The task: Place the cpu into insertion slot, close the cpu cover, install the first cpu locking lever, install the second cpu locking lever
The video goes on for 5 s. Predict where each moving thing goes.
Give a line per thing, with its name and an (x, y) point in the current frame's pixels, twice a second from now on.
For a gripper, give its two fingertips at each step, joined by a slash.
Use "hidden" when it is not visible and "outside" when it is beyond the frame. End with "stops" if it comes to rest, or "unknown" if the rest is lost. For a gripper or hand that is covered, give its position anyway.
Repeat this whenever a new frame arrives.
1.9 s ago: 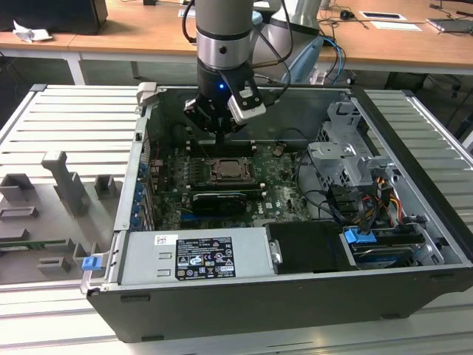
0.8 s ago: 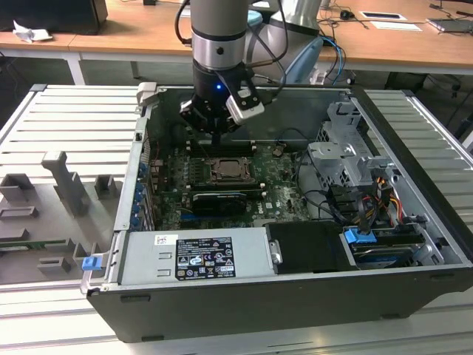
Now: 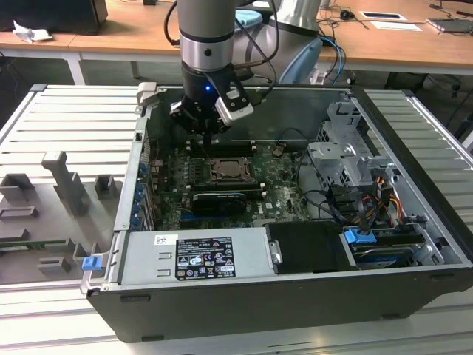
first metal CPU locking lever: (202, 147) (202, 147) (202, 147) (202, 147) (202, 147) (204, 146) (206, 146) (209, 145) (216, 147) (226, 152) (226, 152)
gripper: (207, 150)/(206, 150) (199, 151)/(199, 151) (189, 148)/(189, 148) (189, 146)/(189, 146) (189, 146)/(189, 146) (193, 146)/(192, 146) (199, 146)/(198, 146) (204, 146)/(204, 146) (208, 146)/(207, 146) (211, 146)/(210, 146) (216, 146)/(215, 146)

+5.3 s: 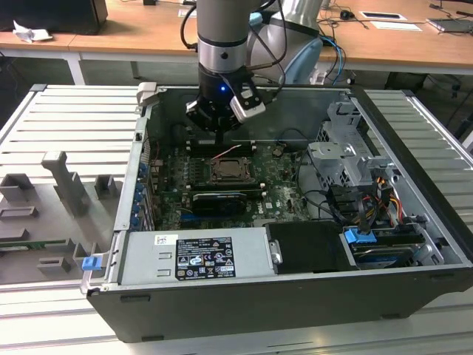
gripper: (220, 146)/(219, 146) (224, 147)/(224, 147) (224, 146)/(224, 146) (224, 148)/(223, 148) (224, 149)/(223, 149) (224, 149)/(223, 149) (225, 149)/(225, 149) (225, 150)/(225, 150) (226, 150)/(226, 150) stops

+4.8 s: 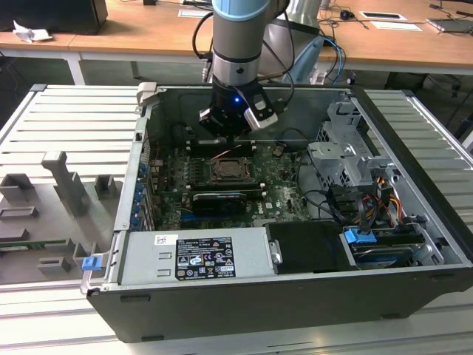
gripper: (229, 150)/(229, 150) (231, 150)/(231, 150) (232, 151)/(232, 151) (234, 152)/(234, 152) (235, 154)/(234, 154) (235, 156)/(235, 156) (235, 157)/(235, 157) (235, 158)/(235, 158) (236, 159)/(235, 159) (236, 156)/(235, 156) (236, 153)/(236, 153)

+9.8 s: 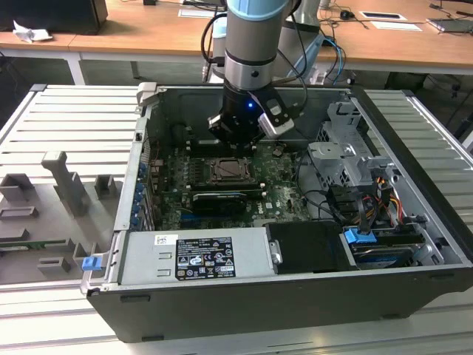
gripper: (239, 157)/(238, 157) (239, 159)/(239, 159) (240, 164)/(240, 164) (240, 168)/(240, 168) (241, 171)/(240, 171) (241, 173)/(241, 173) (241, 171)/(240, 171) stops

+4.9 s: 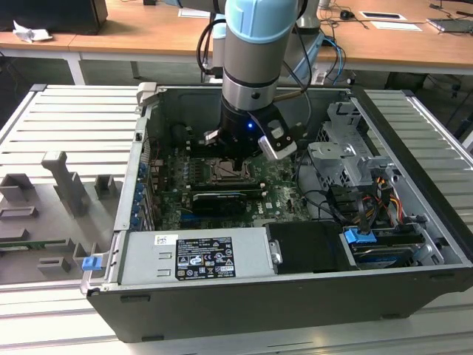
gripper: (237, 171)/(237, 171) (237, 171)/(237, 171) (238, 173)/(237, 173) (236, 174)/(236, 174) (230, 176)/(230, 176) (228, 179)/(227, 179) (227, 181)/(227, 181) (227, 180)/(227, 180) (226, 179)/(226, 179) (221, 180)/(221, 180) (218, 181)/(217, 181)

